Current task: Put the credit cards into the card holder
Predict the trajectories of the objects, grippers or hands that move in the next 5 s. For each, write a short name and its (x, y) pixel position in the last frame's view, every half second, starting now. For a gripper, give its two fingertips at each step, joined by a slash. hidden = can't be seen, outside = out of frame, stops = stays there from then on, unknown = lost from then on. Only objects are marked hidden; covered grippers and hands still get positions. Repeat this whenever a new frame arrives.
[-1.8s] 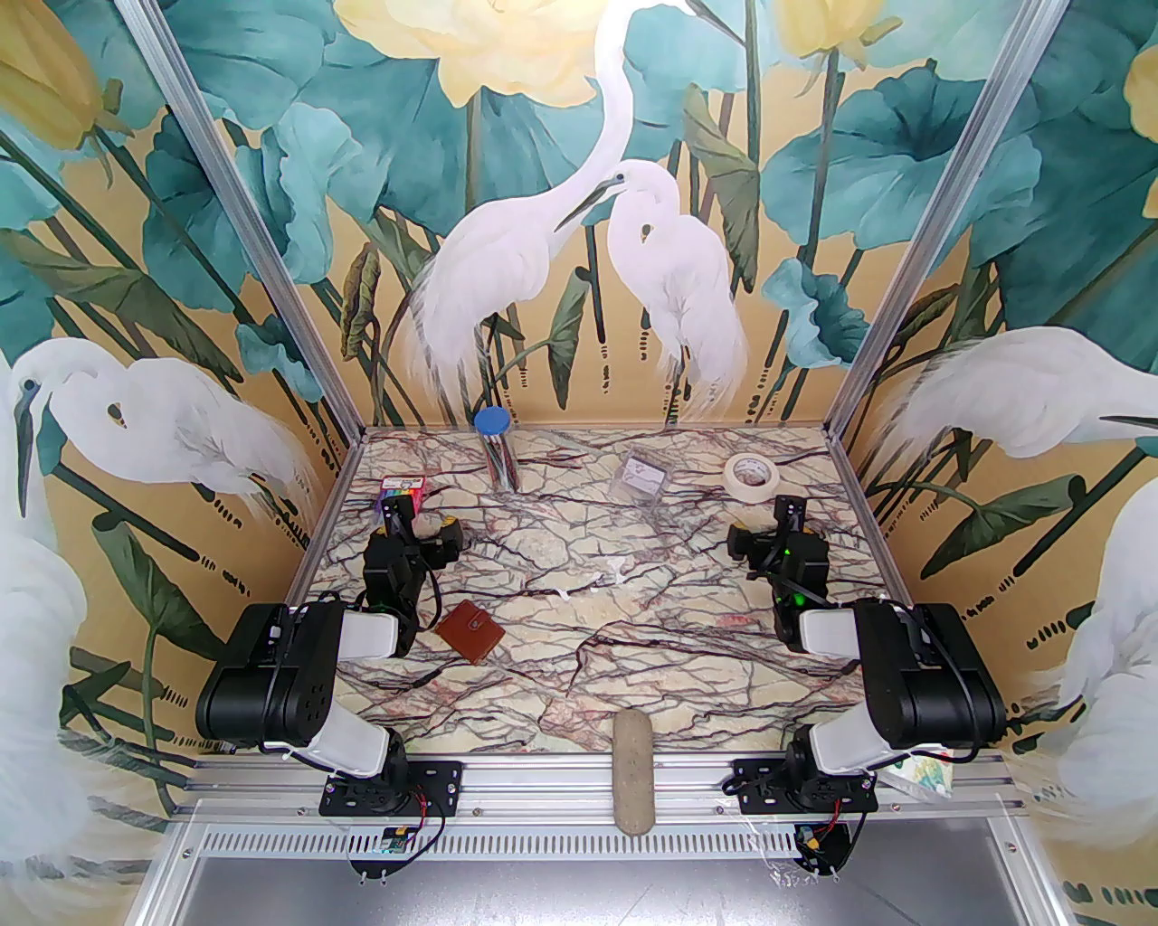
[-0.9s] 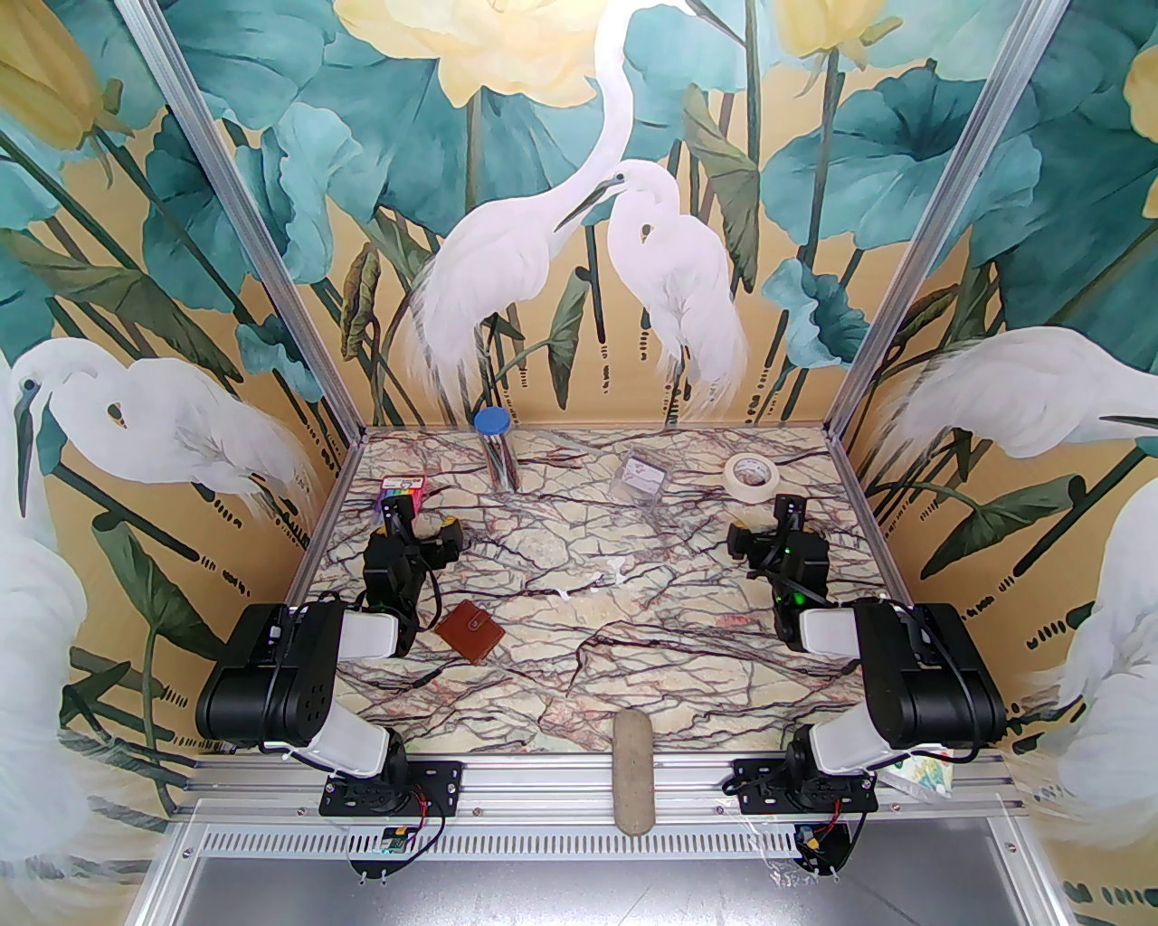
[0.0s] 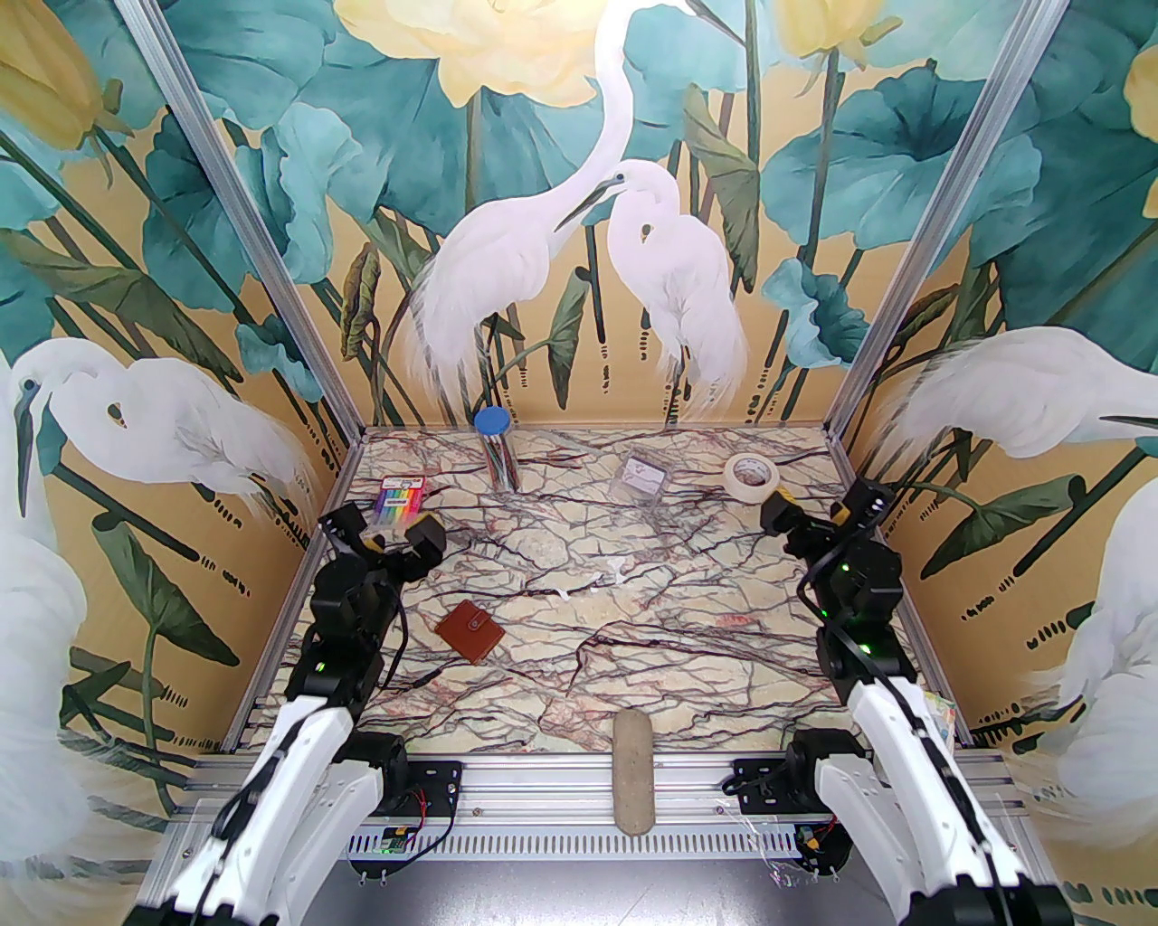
brown leather card holder: (469, 631) (469, 631) (469, 631) (469, 631) (469, 631) (469, 634) (495, 636) (572, 621) (608, 616) stops
left gripper: (369, 537)/(425, 519) (405, 591)/(451, 568) (418, 611)/(449, 591) (432, 627)/(457, 608) (439, 635)/(461, 615) (446, 639)/(468, 615) (453, 636)/(479, 608) (492, 628)/(515, 602) (554, 620)/(571, 596) (575, 624)/(588, 600) (579, 630)/(587, 608)
right gripper: (778, 494)/(832, 515) (693, 532)/(727, 508) (527, 599)/(536, 568) (494, 612)/(503, 590) (489, 622)/(496, 601) (489, 629)/(493, 611) (518, 631)/(520, 616) (596, 624)/(598, 611) (630, 619)/(633, 604) (625, 613)/(629, 596) (610, 612)/(614, 599)

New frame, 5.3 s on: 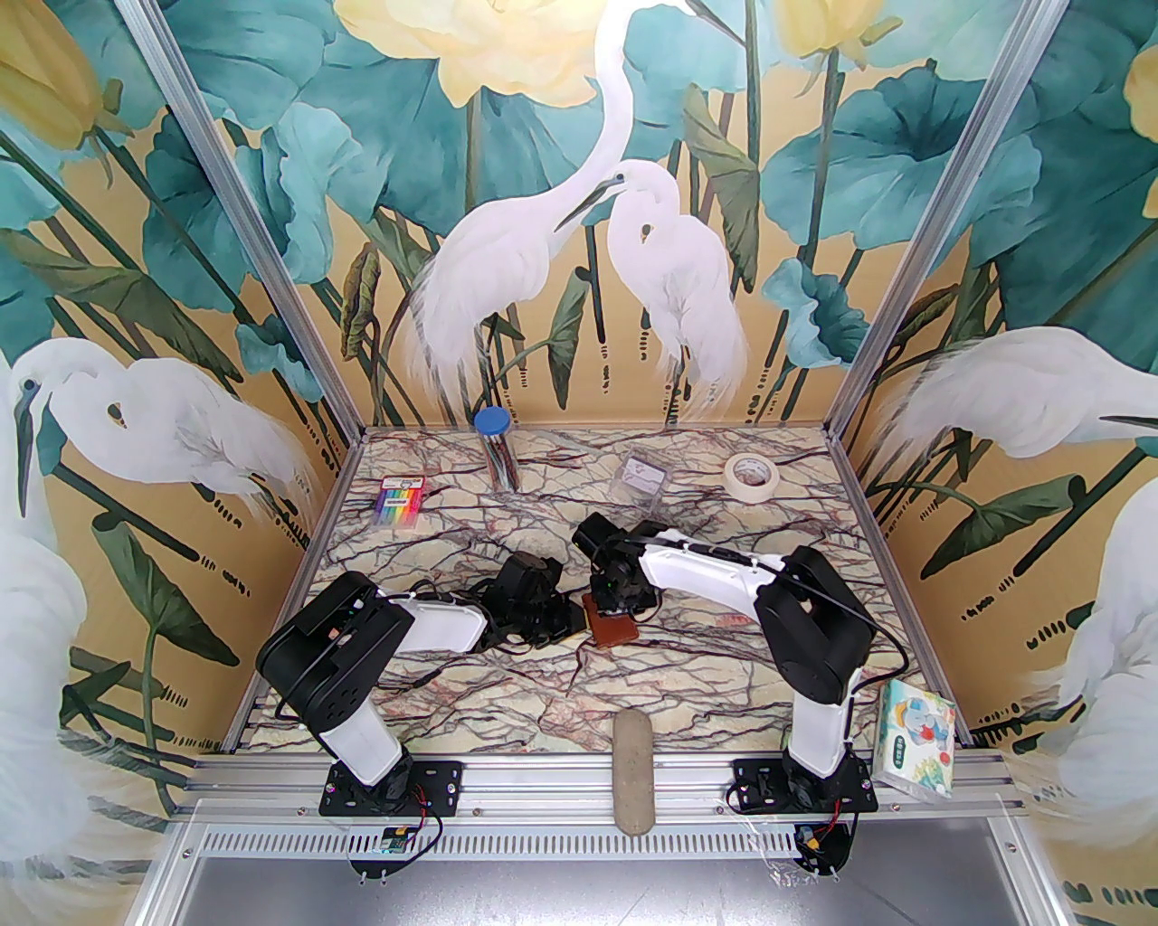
brown leather card holder: (610, 617) (610, 617) (610, 617) (610, 617) (612, 617) (612, 615) (616, 613) (619, 609) (619, 608) (649, 599) (647, 598)
left gripper: (581, 633)/(586, 613) (581, 633)/(586, 613) (583, 633)/(588, 613) (588, 628)/(590, 606) (592, 624)/(592, 604) (593, 620)/(593, 602) (596, 618)/(594, 602) (598, 616)/(596, 602) (599, 615)/(597, 602) (574, 599)/(571, 584) (567, 596)/(564, 579)
right gripper: (601, 611)/(604, 600) (599, 615)/(603, 604) (597, 615)/(601, 604) (599, 615)/(603, 604) (601, 613)/(604, 602) (603, 611)/(606, 600) (613, 607)/(615, 596) (630, 601)/(631, 590) (639, 599)/(639, 586) (654, 591)/(654, 578) (646, 590)/(646, 577)

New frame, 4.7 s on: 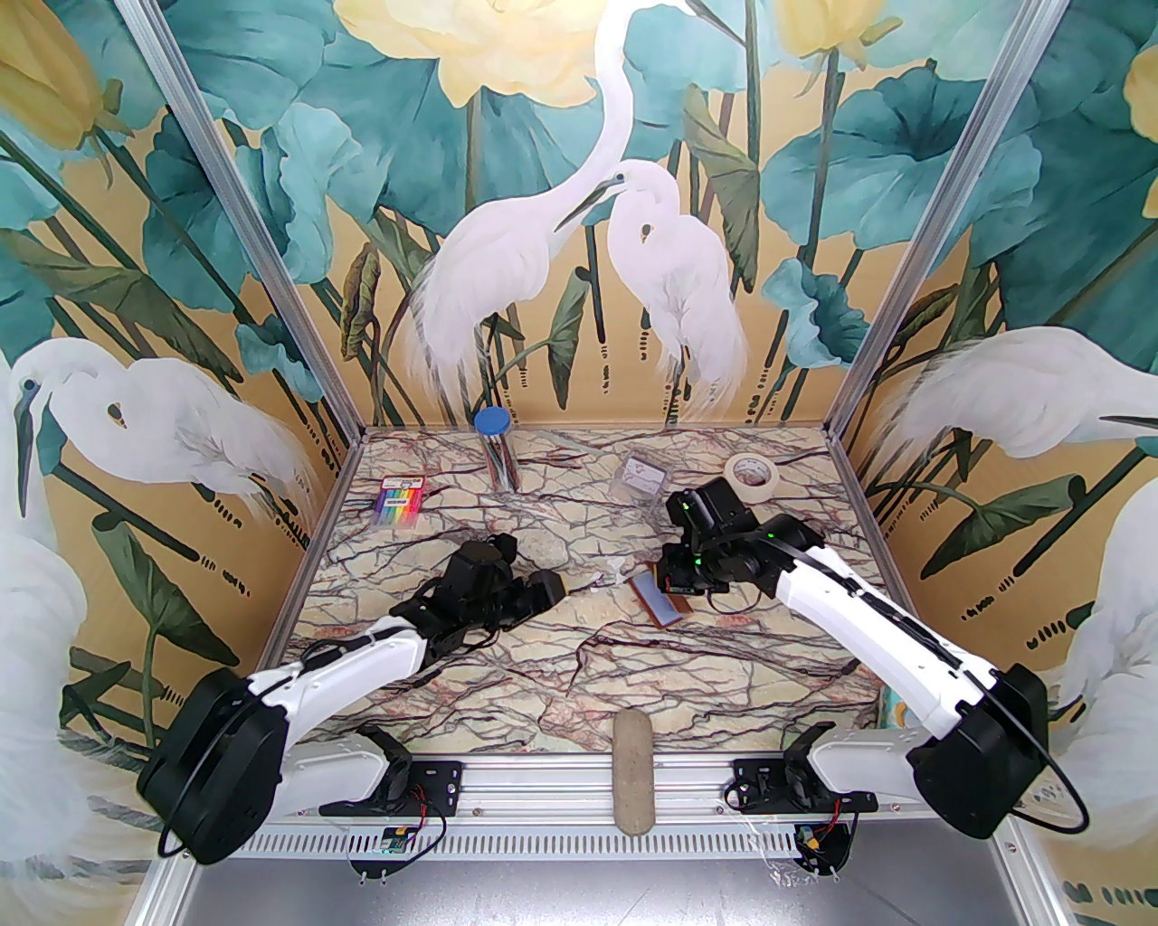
brown leather card holder: (660, 595) (635, 600) (610, 606) (593, 609) (598, 608) (604, 606) (608, 606) stops
left gripper: (565, 593)/(561, 577) (569, 598)/(567, 581) (572, 604)/(573, 585) (577, 608)/(578, 588) (583, 610)/(582, 591) (589, 611)/(586, 593) (594, 613)/(590, 598) stops
right gripper: (660, 588)/(660, 575) (633, 592)/(634, 578) (606, 596)/(607, 582) (588, 597)/(590, 583) (597, 593)/(600, 579) (605, 588)/(609, 576) (607, 585)/(612, 573) (633, 579)/(639, 567) (656, 587)/(659, 574) (660, 589)/(662, 576) (648, 566)/(650, 552)

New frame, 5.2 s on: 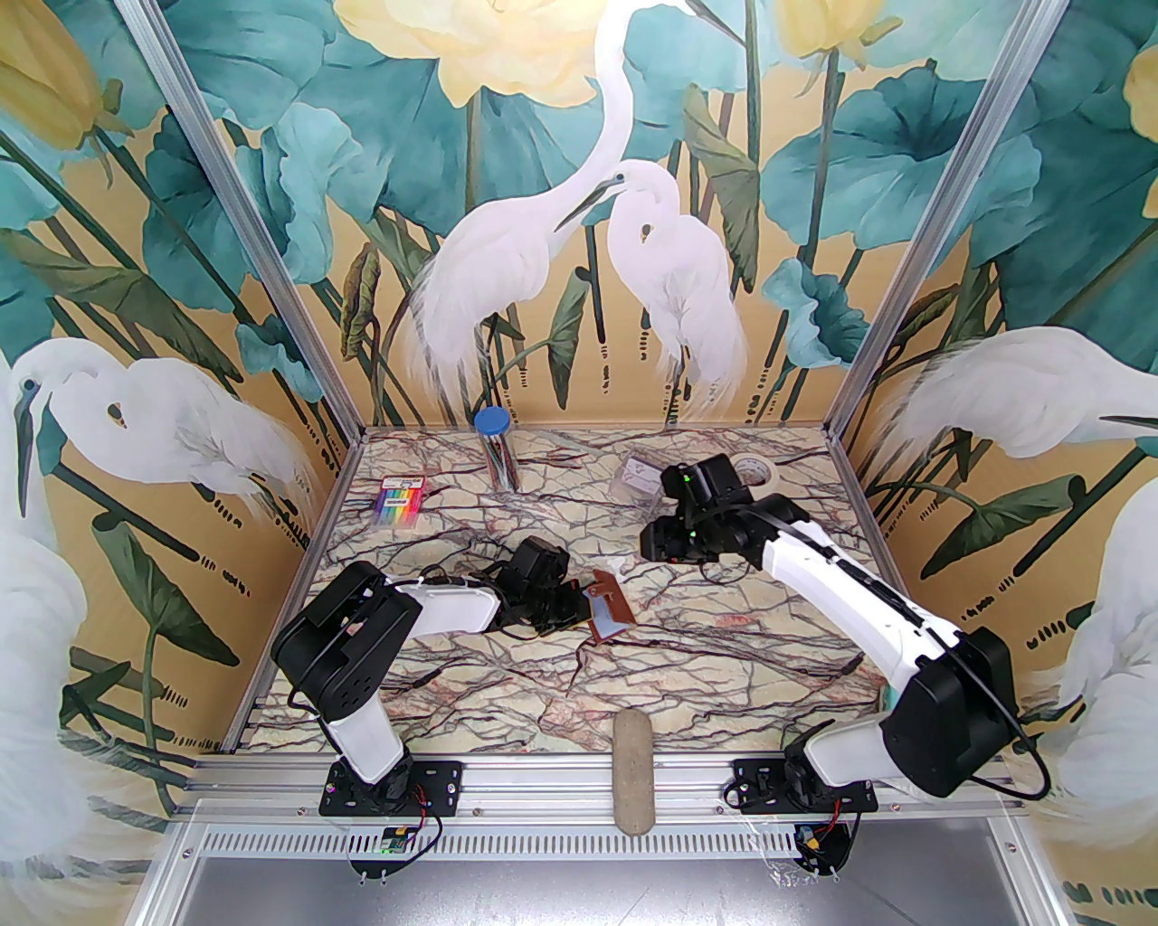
right gripper: (642, 555)/(644, 541) (601, 590)/(603, 575) (598, 622)/(594, 608) (597, 629)/(593, 615) (610, 621)/(607, 608) (632, 612)/(629, 599) (647, 602)/(645, 589) (641, 583)/(639, 569) (631, 575)/(629, 561) (613, 585)/(613, 572) (622, 583)/(621, 572)

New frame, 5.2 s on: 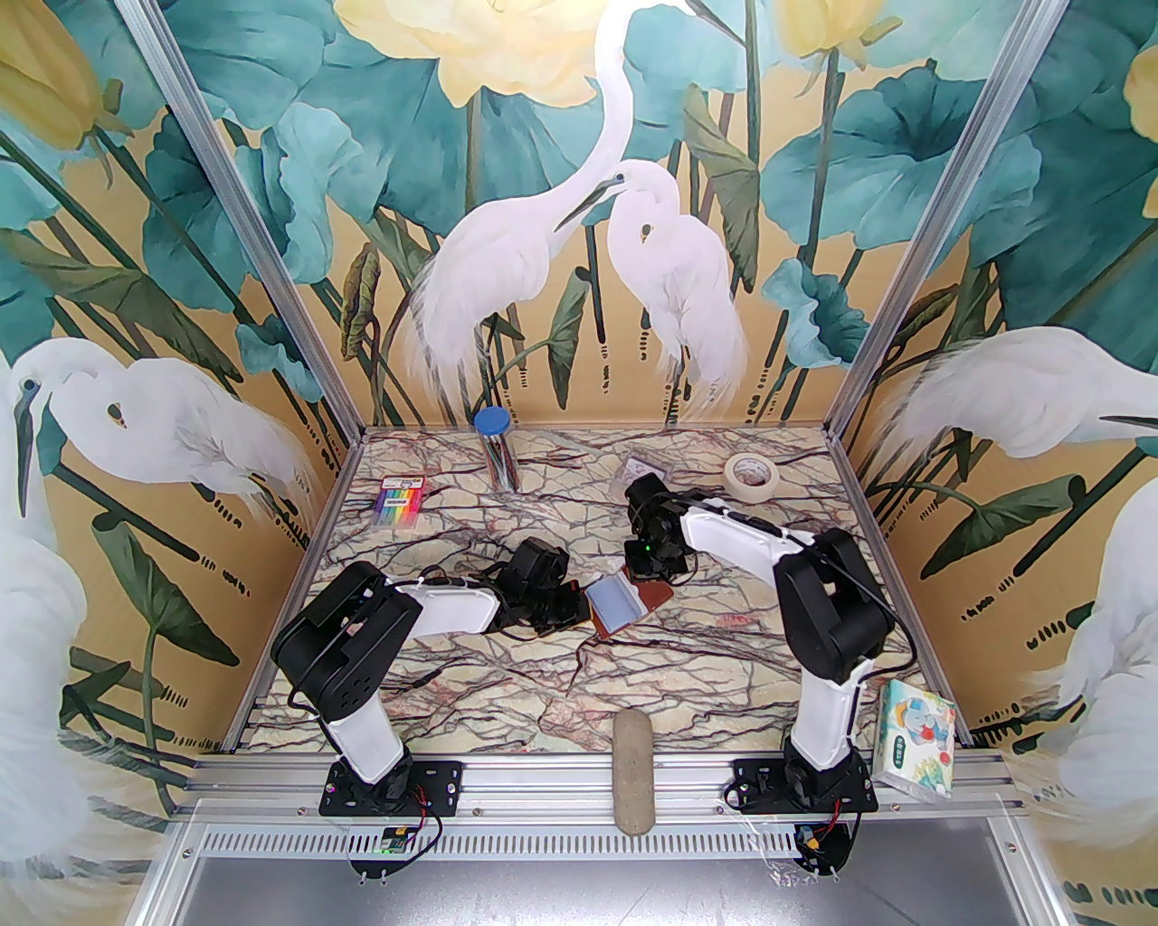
left gripper: (592, 615)/(588, 602) (584, 613)/(581, 599) (580, 609)/(578, 595) (585, 612)/(583, 598) (593, 620)/(589, 607) (595, 619)/(592, 606) (595, 619)/(592, 606) (593, 620)/(591, 607) (595, 619)/(593, 606) (607, 612)/(605, 599) (617, 608)/(616, 594)
right gripper: (633, 579)/(631, 568) (623, 606)/(621, 594) (614, 624)/(613, 611) (613, 621)/(614, 608) (625, 615)/(626, 603) (632, 613)/(632, 601) (628, 600)/(630, 588) (648, 503)/(654, 489) (666, 445)/(674, 430) (667, 451)/(673, 436) (662, 461)/(665, 447)

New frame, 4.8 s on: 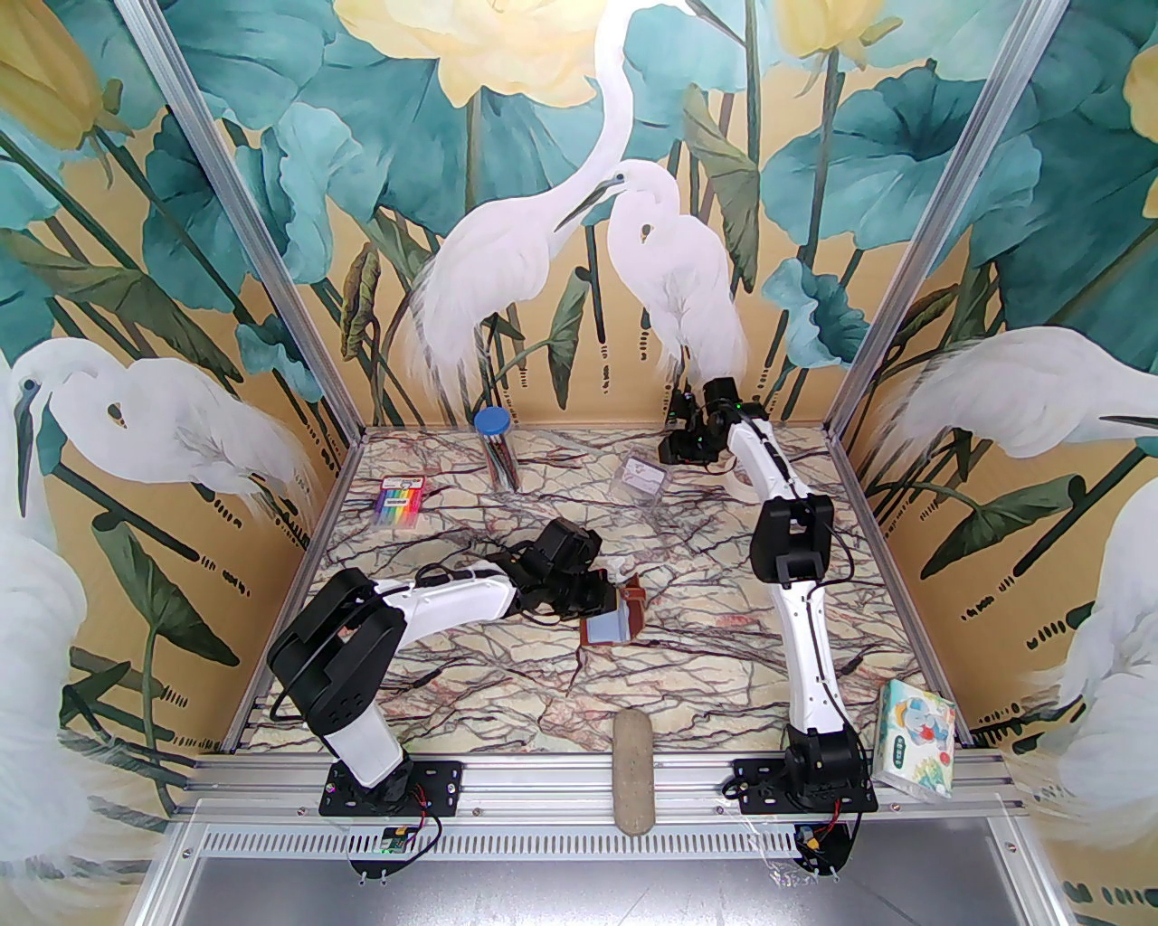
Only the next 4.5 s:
clear stand with credit cards: (640, 487) (640, 487) (637, 487) (630, 472) (659, 508) (689, 544) stops
left gripper: (615, 606)/(615, 591) (619, 611)/(617, 599) (619, 611)/(617, 599) (619, 611)/(617, 599) (622, 615)/(621, 600) (624, 617)/(622, 602) (638, 613)/(636, 598) (650, 612)/(648, 598) (650, 617)/(648, 603) (641, 613)/(641, 598)
right gripper: (660, 461)/(664, 447) (664, 461)/(668, 447) (660, 465)/(664, 450) (660, 468)/(662, 458) (686, 499)/(686, 488) (727, 552)/(727, 541) (723, 551)/(725, 536) (717, 542)/(723, 524) (711, 536)/(716, 518) (705, 534)/(710, 516)

